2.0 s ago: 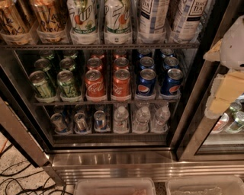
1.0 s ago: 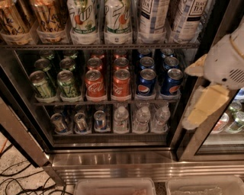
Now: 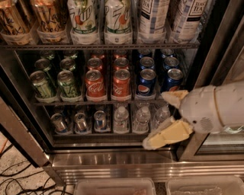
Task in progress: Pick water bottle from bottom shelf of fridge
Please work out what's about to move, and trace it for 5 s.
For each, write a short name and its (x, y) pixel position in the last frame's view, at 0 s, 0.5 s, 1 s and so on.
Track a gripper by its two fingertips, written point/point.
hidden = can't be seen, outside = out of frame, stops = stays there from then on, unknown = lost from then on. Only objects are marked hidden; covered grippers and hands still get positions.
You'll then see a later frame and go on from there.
robot gripper: (145, 146)/(162, 94) (141, 141)/(164, 93) (137, 136)/(165, 91) (134, 130)/(170, 92) (139, 120)/(180, 93) (158, 113)/(203, 94) (161, 115)/(205, 97) (153, 119)/(198, 101) (146, 123)/(191, 105) (139, 128)/(184, 110) (134, 133)/(177, 117)

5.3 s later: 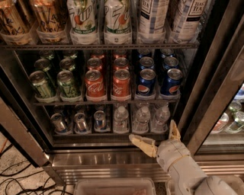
robot gripper: (130, 137)/(172, 121) (129, 139)/(170, 125) (128, 142)/(169, 128) (132, 142)/(171, 131) (135, 142)/(174, 133) (137, 142)/(175, 134) (140, 139)/(170, 133) (142, 138)/(169, 133) (138, 140)/(172, 133) (140, 139)/(171, 133) (142, 137)/(169, 132)

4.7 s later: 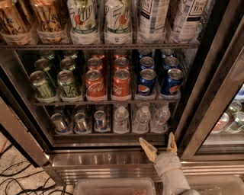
robot gripper: (140, 139)/(171, 133) (142, 136)/(169, 132) (144, 134)/(169, 130) (147, 131)/(170, 128) (148, 127)/(171, 125) (149, 123)/(171, 121) (149, 120)/(171, 118) (150, 118)/(171, 116) (152, 118)/(170, 116) stops

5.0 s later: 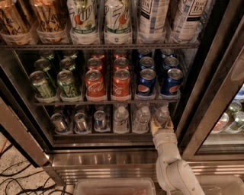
clear water bottle: (161, 118) (163, 118) (164, 118) (165, 120) (165, 124) (165, 127) (164, 128) (161, 129) (155, 133) (150, 138) (149, 142)
robot gripper: (153, 117)/(169, 117) (154, 117)/(171, 117) (155, 117)/(173, 117) (156, 119)/(174, 119) (156, 125)/(174, 122) (156, 130)/(174, 125) (155, 131)/(173, 126) (152, 133)/(170, 126) (146, 139)/(164, 129) (141, 145)/(159, 133) (140, 150)/(157, 135)

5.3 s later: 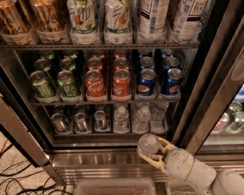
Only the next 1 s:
clear water bottle: (148, 145) (151, 148) (153, 150)
robot gripper: (140, 153)/(156, 137) (143, 158)/(158, 138) (146, 160)/(161, 139)

